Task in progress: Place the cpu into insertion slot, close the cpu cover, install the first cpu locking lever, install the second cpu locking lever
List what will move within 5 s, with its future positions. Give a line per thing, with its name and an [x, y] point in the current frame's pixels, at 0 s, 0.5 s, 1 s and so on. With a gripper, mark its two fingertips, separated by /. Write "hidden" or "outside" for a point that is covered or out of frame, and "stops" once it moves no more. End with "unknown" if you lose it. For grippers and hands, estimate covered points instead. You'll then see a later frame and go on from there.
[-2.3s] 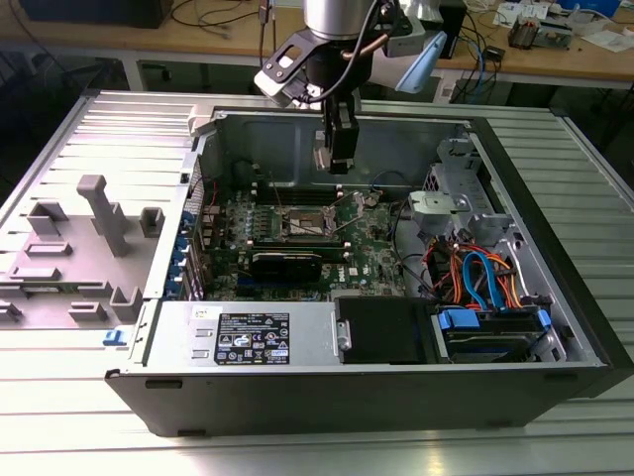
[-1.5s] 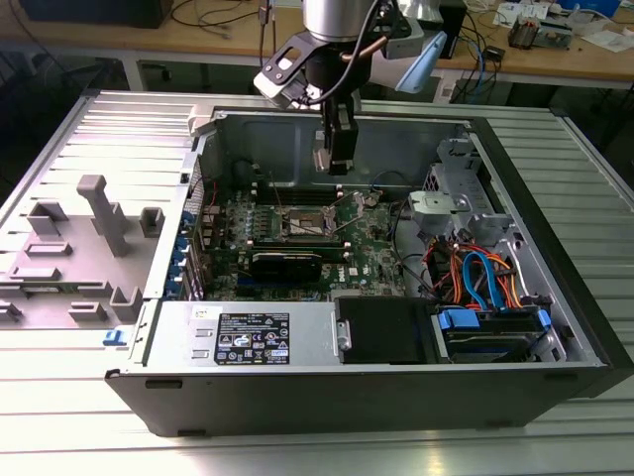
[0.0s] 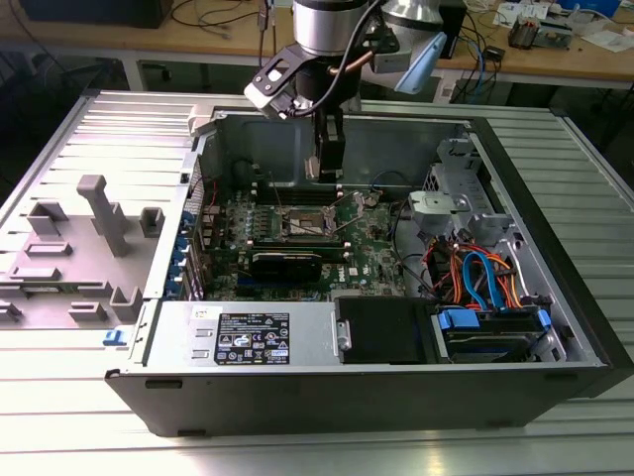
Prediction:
square CPU chip: [324, 170] [321, 175] [317, 180] [315, 181] [314, 183] [314, 184] stops
gripper: [327, 180]/[323, 159] [323, 187]/[321, 166] [319, 192]/[317, 171] [316, 194]/[314, 174] [316, 195]/[314, 174] [316, 196]/[314, 175] stops

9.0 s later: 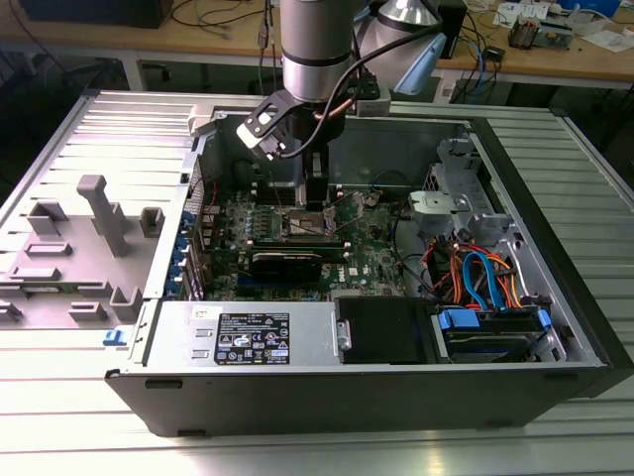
square CPU chip: [312, 195] [312, 196] [312, 197] [312, 197] [312, 197] [312, 197] [311, 200] [309, 205] [305, 211] [305, 214] [305, 217]
gripper: [314, 209]/[312, 188] [314, 209]/[312, 188] [314, 209]/[312, 189] [314, 211]/[312, 190] [314, 211]/[312, 190] [314, 211]/[312, 190] [313, 214]/[311, 193] [312, 218]/[310, 197] [304, 223]/[303, 203] [305, 228]/[304, 208] [308, 228]/[307, 208]

